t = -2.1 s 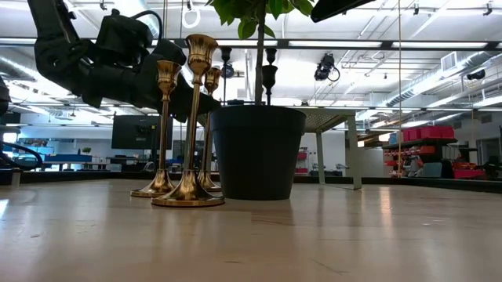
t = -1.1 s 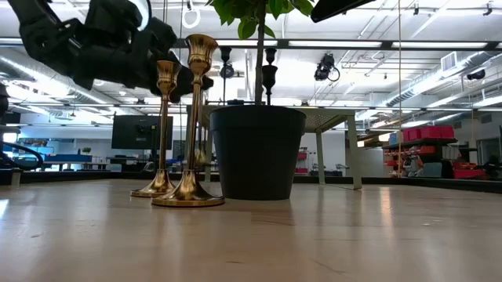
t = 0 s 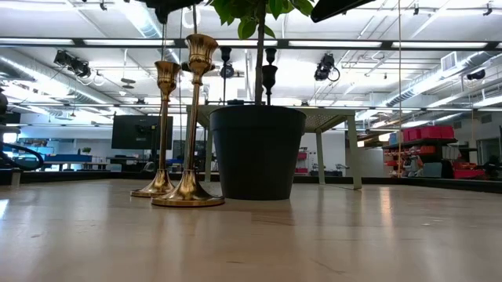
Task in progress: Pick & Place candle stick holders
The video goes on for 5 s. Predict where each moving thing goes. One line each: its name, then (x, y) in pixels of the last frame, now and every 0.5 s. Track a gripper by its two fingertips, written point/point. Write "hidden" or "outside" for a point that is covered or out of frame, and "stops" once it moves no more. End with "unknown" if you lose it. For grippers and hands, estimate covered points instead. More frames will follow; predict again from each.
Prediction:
gold candlestick holder: (195, 27) (211, 57) (219, 63) (220, 65) (222, 67) (225, 67) stops
robot's left gripper: outside (220, 39)/(220, 39) (228, 49)/(228, 49) (228, 53)/(229, 49) (227, 54)/(229, 50) (228, 50)/(230, 46) (226, 55)/(230, 49) (217, 59)/(219, 54) (187, 64)/(182, 54) (154, 80)/(140, 68) (153, 105)/(141, 95)

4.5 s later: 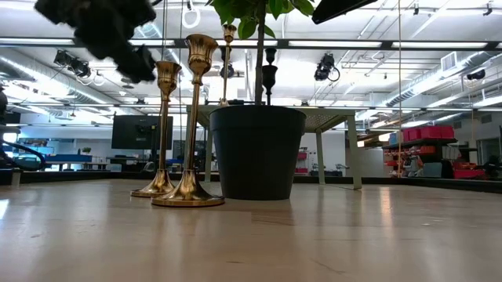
gold candlestick holder: (162, 130) (162, 130) (162, 130) (162, 130) (162, 130) (159, 126) (141, 82) (117, 24) hidden hidden hidden
robot's left gripper: (154, 80)/(140, 68) (153, 105)/(141, 95) (163, 101)/(151, 91) (175, 110)/(164, 101) (177, 113)/(171, 107) (175, 111)/(174, 111) (160, 51)/(159, 51) outside outside outside outside
robot's right gripper: (315, 21)/(316, 21) (314, 20)/(315, 20) (313, 18)/(314, 19) (313, 18)/(314, 19) (313, 18)/(314, 19) (313, 18)/(314, 19) (311, 16)/(312, 17) outside outside outside outside

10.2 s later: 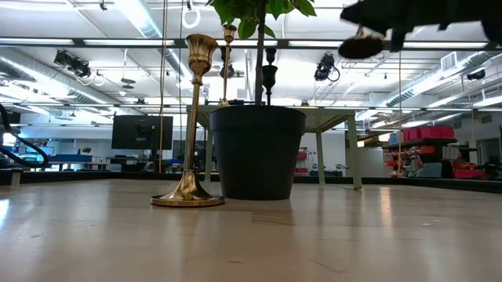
gold candlestick holder: (361, 20) (336, 37) (310, 54) (289, 68) (284, 70) (279, 72) stops
robot's right gripper: (342, 14)/(342, 14) (323, 40)/(323, 40) (297, 59)/(297, 59) (272, 73)/(272, 73) (267, 79)/(267, 79) (266, 76)/(266, 76) (265, 77)/(265, 77) (265, 76)/(265, 78) (264, 74)/(266, 81) (275, 69)/(277, 77) (301, 64)/(299, 73)

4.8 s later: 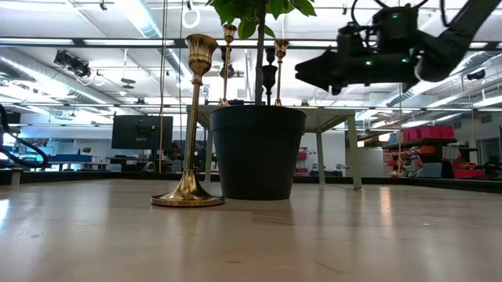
black candlestick holder: (268, 128) (268, 128) (268, 128) (268, 128) (268, 128) (268, 128) (267, 125) (265, 122) (271, 116) (297, 90) (314, 61)
robot's right gripper: (294, 67)/(296, 75) (299, 67)/(298, 76) (289, 82)/(289, 90) (268, 84)/(270, 92) (270, 98)/(273, 104) (270, 101)/(276, 108) (245, 110)/(252, 115) (248, 113)/(249, 113) (250, 107)/(250, 107) (286, 79)/(286, 79) (319, 33)/(319, 33)

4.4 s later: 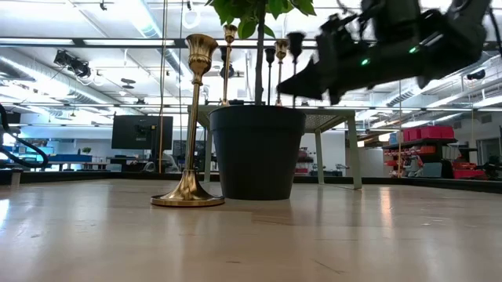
black candlestick holder: (294, 96) (310, 67) (327, 37) (327, 39) (315, 58) (305, 72) (303, 76) (302, 80) stops
robot's right gripper: (277, 87)/(277, 87) (313, 46)/(313, 46) (325, 8)/(325, 8) (316, 26)/(316, 27) (306, 59)/(306, 59) (294, 78)/(294, 78) (294, 78)/(294, 78) (291, 83)/(291, 83) (291, 81)/(292, 83) (292, 78)/(295, 81) (291, 81)/(298, 87)

